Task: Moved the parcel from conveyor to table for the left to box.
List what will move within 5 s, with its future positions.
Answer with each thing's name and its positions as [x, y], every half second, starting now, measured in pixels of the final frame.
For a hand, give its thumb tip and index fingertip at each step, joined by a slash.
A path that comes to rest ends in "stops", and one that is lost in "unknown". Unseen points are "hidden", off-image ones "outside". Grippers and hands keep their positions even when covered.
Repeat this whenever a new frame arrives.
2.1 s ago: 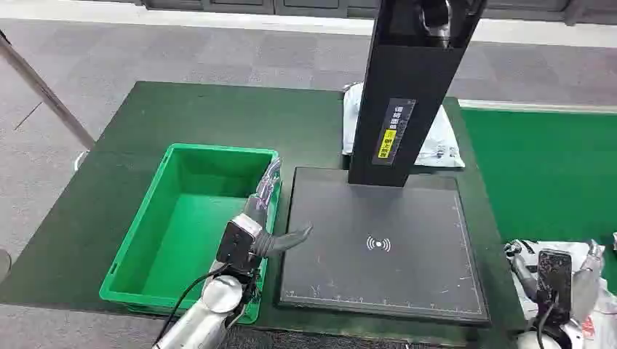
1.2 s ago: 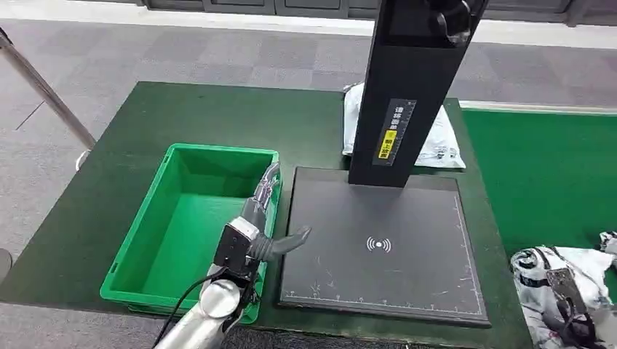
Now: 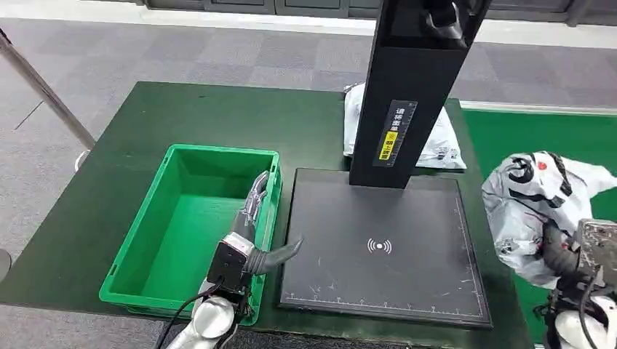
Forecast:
white printed parcel bag: [542, 214] [479, 202] [405, 211] [387, 224] [373, 235] [359, 246] [355, 252] [359, 254] [364, 256] [357, 251] [336, 204]
large white printed parcel bag: hidden hidden [602, 270] [599, 272] [597, 276] [595, 280] [592, 282] [588, 283] [584, 283] [578, 283] [575, 283]
left robot hand: [303, 238]/[267, 172] [304, 236]/[271, 169] [308, 236]/[276, 167] [310, 235]/[278, 166] [312, 233]/[279, 164] [314, 231]/[281, 162] [321, 236]/[300, 177] [333, 246]/[330, 205] [345, 256]/[360, 232] [339, 253]/[353, 226] [310, 216]/[314, 182]
right robot hand: [548, 227]/[584, 208] [489, 215]/[522, 195] [421, 221]/[448, 199] [401, 232]/[429, 205] [385, 244]/[412, 206] [369, 256]/[396, 207] [382, 245]/[412, 197] [414, 217]/[451, 180] [447, 189]/[489, 163] [456, 191]/[499, 171] [455, 197]/[498, 176]

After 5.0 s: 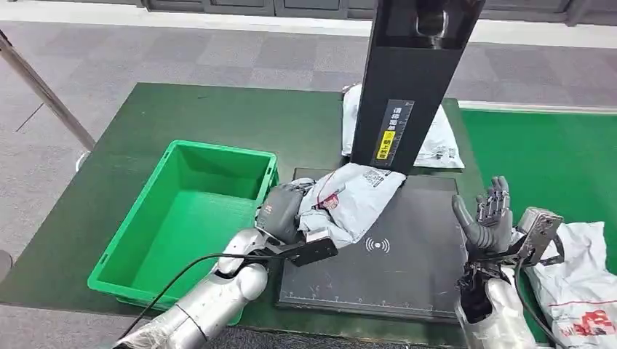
white printed parcel bag: [336, 204] [224, 181] [177, 212] [166, 217] stops
large white printed parcel bag: [575, 283] [569, 283] [566, 285] [564, 286] [564, 286] [564, 286] [564, 286] [563, 287] [558, 288] [558, 291] [555, 285]
left robot hand: [310, 216]/[314, 182] [218, 202]/[204, 169] [193, 222]/[178, 185] [189, 224]/[166, 181] [189, 217]/[162, 169] [209, 193]/[162, 137] [279, 210]/[253, 148] [331, 243]/[315, 181] [340, 251]/[324, 189] stops
right robot hand: [455, 197]/[498, 176] [461, 204]/[504, 184] [465, 207]/[507, 187] [463, 212]/[505, 191] [464, 215]/[507, 194] [473, 216]/[520, 197] [482, 216]/[539, 196] [508, 238]/[570, 221] [546, 290]/[604, 274] [551, 294]/[592, 272] [552, 289]/[588, 266]

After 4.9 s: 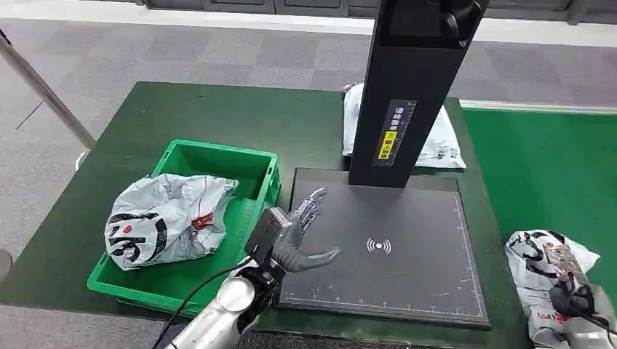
large white printed parcel bag: [555, 290] [552, 266] [470, 196] [413, 199] [366, 227] [337, 255] [337, 257] [342, 257] [349, 259] [352, 259] [330, 236]
white printed parcel bag: hidden hidden hidden hidden hidden hidden [615, 255] [613, 257] [610, 262] [609, 268] [607, 270]
left robot hand: [339, 250]/[324, 189] [336, 248]/[320, 187] [308, 228]/[281, 166] [305, 224]/[275, 160] [299, 218]/[268, 154] [297, 212]/[266, 150] [301, 216]/[272, 154] [319, 230]/[297, 167] [330, 254]/[335, 212] [331, 258]/[343, 231] [311, 238]/[314, 211]
right robot hand: [551, 292]/[588, 270] [552, 275]/[588, 253] [480, 197]/[511, 189] [424, 194]/[453, 186] [380, 215]/[407, 202] [343, 253]/[357, 213] [346, 246]/[369, 192] [388, 215]/[433, 170] [443, 193]/[499, 166] [449, 193]/[507, 167] [451, 196]/[509, 173]

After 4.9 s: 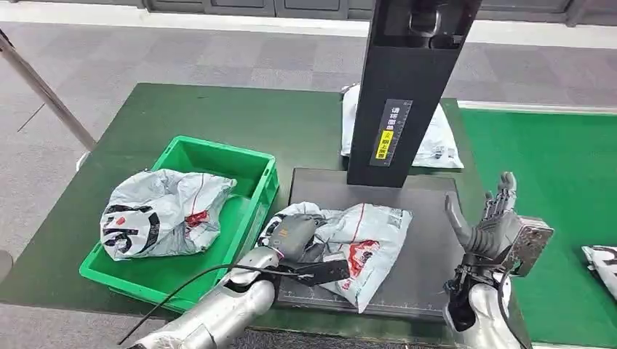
white printed parcel bag: [164, 214] [162, 214] [161, 214] [161, 219] [162, 230] stops
large white printed parcel bag: [339, 247] [295, 193] [239, 160] [190, 171] [179, 194] stops
white printed parcel bag: [607, 270] [606, 272] [605, 275] [604, 277] [602, 280] [601, 282] [600, 285] [595, 287] [589, 288] [582, 289] [574, 290]
left robot hand: [320, 247]/[325, 220] [274, 205]/[270, 176] [223, 176]/[211, 148] [186, 185]/[174, 152] [182, 211]/[173, 164] [166, 197]/[150, 151] [150, 183]/[127, 139] [201, 196]/[183, 144] [290, 224]/[270, 163] [315, 236]/[294, 175] [318, 242]/[296, 181]
right robot hand: [450, 196]/[508, 173] [456, 198]/[515, 177] [461, 200]/[522, 180] [464, 202]/[523, 181] [465, 203]/[521, 181] [469, 203]/[523, 183] [473, 204]/[526, 185] [476, 199]/[528, 180] [466, 205]/[521, 181] [479, 212]/[537, 189] [505, 248]/[587, 236]

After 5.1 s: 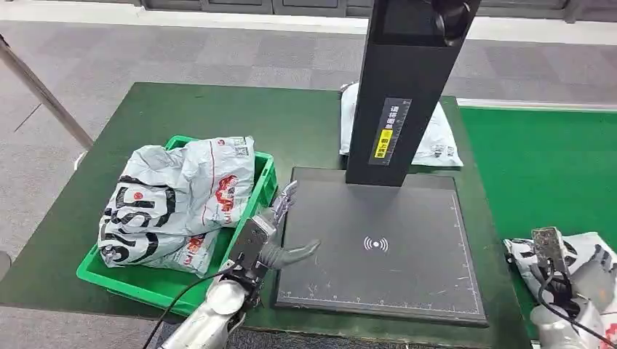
white printed parcel bag: [573, 290] [578, 291] [577, 292] [575, 292] [563, 288] [550, 275] [529, 236] [483, 202] [393, 209] [332, 235] [323, 244]
left robot hand: [318, 243]/[296, 182] [314, 241]/[292, 180] [314, 241]/[292, 180] [314, 241]/[293, 180] [312, 239]/[291, 179] [309, 236]/[287, 177] [305, 232]/[280, 173] [299, 227]/[274, 168] [296, 216]/[269, 159] [295, 210]/[266, 152] [292, 208]/[259, 150]
right robot hand: [511, 256]/[598, 247] [535, 289]/[598, 275] [540, 293]/[596, 278] [542, 294]/[596, 280] [537, 284]/[582, 266] [541, 260]/[574, 244] [531, 219]/[557, 202] [494, 185]/[521, 168] [402, 189]/[423, 170] [327, 221]/[340, 190] [327, 218]/[346, 171]

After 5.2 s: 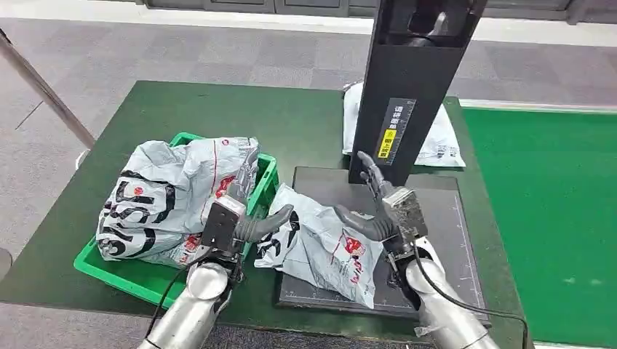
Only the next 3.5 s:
white printed parcel bag: [323, 245] [329, 246] [334, 239] [325, 230] [279, 196] [207, 152] [193, 166] [177, 187]
left robot hand: [290, 207]/[255, 150] [317, 237]/[301, 172] [315, 248]/[328, 210] [307, 236]/[317, 205] [264, 203]/[265, 171] [194, 166]/[182, 134] [173, 173]/[161, 145] [173, 202]/[168, 167]
right robot hand: [337, 207]/[361, 153] [408, 170]/[438, 131] [425, 170]/[470, 136] [424, 175]/[468, 141] [430, 185]/[473, 155] [448, 197]/[492, 173] [455, 201]/[499, 178] [464, 210]/[505, 186]

